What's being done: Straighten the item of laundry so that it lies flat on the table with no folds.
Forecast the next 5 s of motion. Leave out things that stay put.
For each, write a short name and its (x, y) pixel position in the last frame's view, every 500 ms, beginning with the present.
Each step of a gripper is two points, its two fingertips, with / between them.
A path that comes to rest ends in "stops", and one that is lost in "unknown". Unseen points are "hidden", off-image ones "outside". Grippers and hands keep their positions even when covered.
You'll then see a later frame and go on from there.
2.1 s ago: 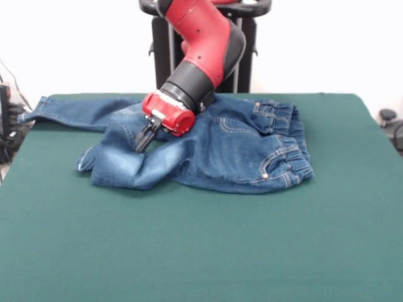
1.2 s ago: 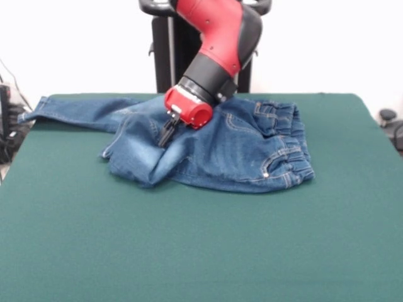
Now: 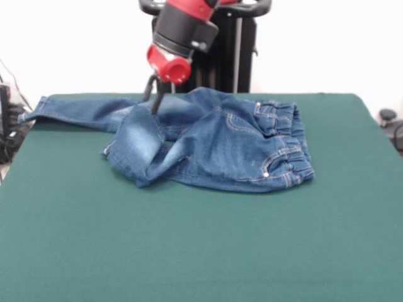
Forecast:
blue jeans: (193, 139) (193, 139) (193, 139) (193, 139) (193, 139) (194, 139) (197, 138) (196, 138) (192, 137) (184, 138) (176, 141)
gripper: (152, 112)/(146, 103) (125, 103)/(120, 94) (131, 117)/(124, 110) (132, 122)/(126, 117) (127, 121)/(121, 117) (157, 133)/(150, 130) (183, 144)/(173, 141) (176, 142)/(176, 142) (138, 126)/(138, 126) (86, 130)/(86, 130) (74, 156)/(74, 156)

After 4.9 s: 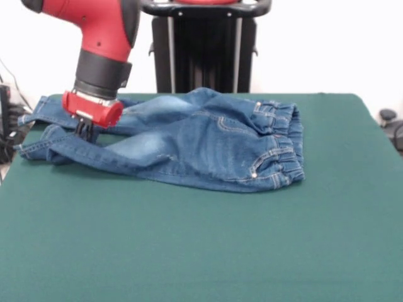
blue jeans: (178, 140) (172, 142) (167, 144) (164, 144) stops
gripper: (81, 153)/(81, 153) (70, 156)/(68, 155) (61, 156)/(45, 148) (49, 144)/(37, 135) (41, 139)/(30, 130) (40, 136)/(28, 128) (55, 146)/(39, 137) (72, 153)/(54, 144) (62, 146)/(45, 137) (41, 117)/(29, 107) (34, 105)/(25, 94)

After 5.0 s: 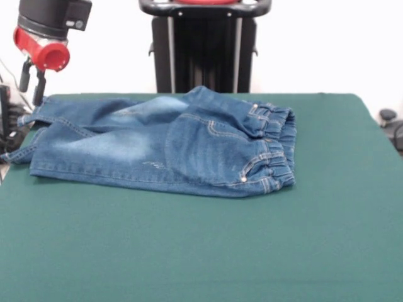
blue jeans: (162, 143) (162, 143) (162, 143) (162, 143) (162, 143) (161, 142) (161, 142) (162, 143) (163, 144) (166, 146) (177, 150)
gripper: (35, 105)/(25, 95) (73, 122)/(61, 112) (128, 127)/(117, 118) (204, 116)/(190, 107) (277, 130)/(259, 122) (268, 154)/(252, 144) (248, 161)/(234, 149) (240, 166)/(235, 161) (239, 162)/(239, 162) (260, 158)/(260, 158) (293, 160)/(293, 160)

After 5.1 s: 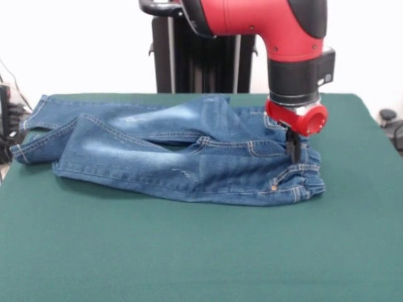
blue jeans: (179, 150) (181, 151) (189, 154) (210, 158) stops
gripper: (294, 161)/(294, 161) (296, 166)/(296, 166) (308, 166)/(308, 166) (344, 159)/(344, 159) (342, 155)/(342, 155) (344, 147)/(344, 147) (354, 146)/(340, 137) (344, 119)/(330, 111) (258, 114)/(249, 106) (185, 114)/(180, 105) (108, 111)/(108, 101)

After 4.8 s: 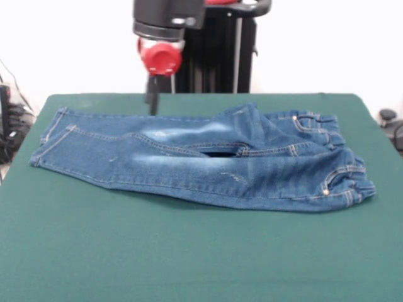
gripper: (148, 114)/(145, 105) (62, 100)/(66, 90) (1, 95)/(10, 86) outside outside/(5, 112) (12, 127)/(18, 116) (12, 127)/(18, 116) (10, 127)/(16, 116) (6, 125)/(12, 114) (13, 125)/(18, 114) (33, 130)/(36, 119)

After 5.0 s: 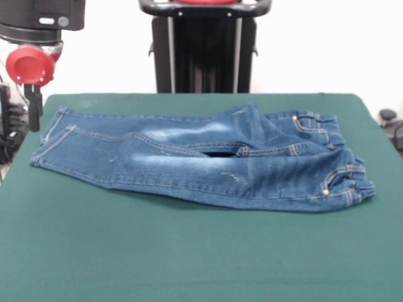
gripper: (33, 130)/(36, 119) (44, 132)/(46, 120) (58, 134)/(58, 122) (60, 135)/(60, 123) (67, 143)/(66, 130) (87, 166)/(86, 153) (96, 177)/(92, 163) (86, 173)/(83, 159) (72, 178)/(69, 164) (78, 183)/(75, 170) (75, 178)/(73, 166)

